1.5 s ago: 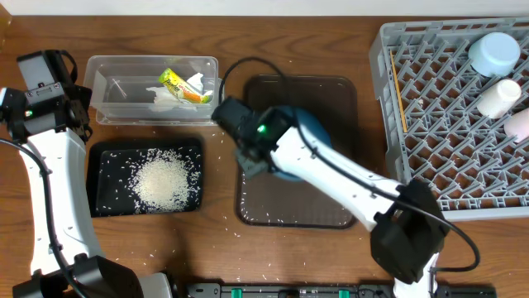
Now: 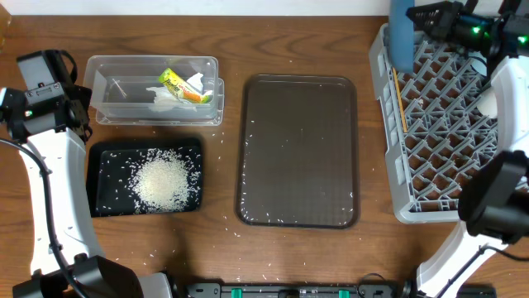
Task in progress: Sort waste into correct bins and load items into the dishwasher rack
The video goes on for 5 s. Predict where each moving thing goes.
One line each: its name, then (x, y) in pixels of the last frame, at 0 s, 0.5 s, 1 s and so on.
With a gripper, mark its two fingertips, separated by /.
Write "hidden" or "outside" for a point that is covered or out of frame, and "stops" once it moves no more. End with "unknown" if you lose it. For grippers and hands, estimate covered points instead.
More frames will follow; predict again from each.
dark blue bowl: (402, 30) (410, 32) (417, 34) (413, 32) (412, 42) (419, 48) (424, 62) (427, 67) stops
right gripper: (407, 16)/(407, 10) (417, 13)/(418, 7) (427, 11)/(429, 5) (429, 7)/(432, 3) (426, 12)/(429, 6) (445, 13)/(448, 5) (484, 23)/(485, 8) (476, 49)/(477, 30) (438, 87)/(440, 63) (399, 125)/(403, 97) (366, 154)/(368, 125)

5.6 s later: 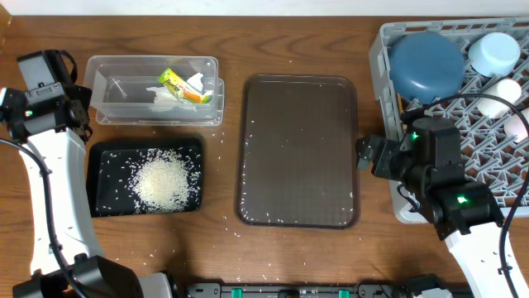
left gripper: (86, 94)/(88, 135) (86, 94)/(88, 135) (86, 94)/(88, 135) (86, 94)/(88, 135) (86, 94)/(88, 135) (86, 94)/(88, 135) (88, 96)/(89, 137) (97, 107)/(93, 147) (136, 152)/(122, 191) (145, 170)/(157, 195) (137, 168)/(178, 180)
right gripper: (358, 167)/(358, 140) (358, 182)/(358, 149) (370, 171)/(400, 155) (379, 165)/(427, 160) (381, 168)/(429, 163) (384, 171)/(432, 167) stops

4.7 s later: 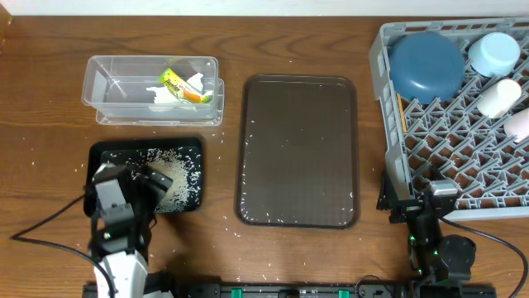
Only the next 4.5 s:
left gripper: (139, 169)/(169, 185) (136, 167)/(184, 177) (133, 167)/(189, 172) (131, 169)/(187, 170) stops

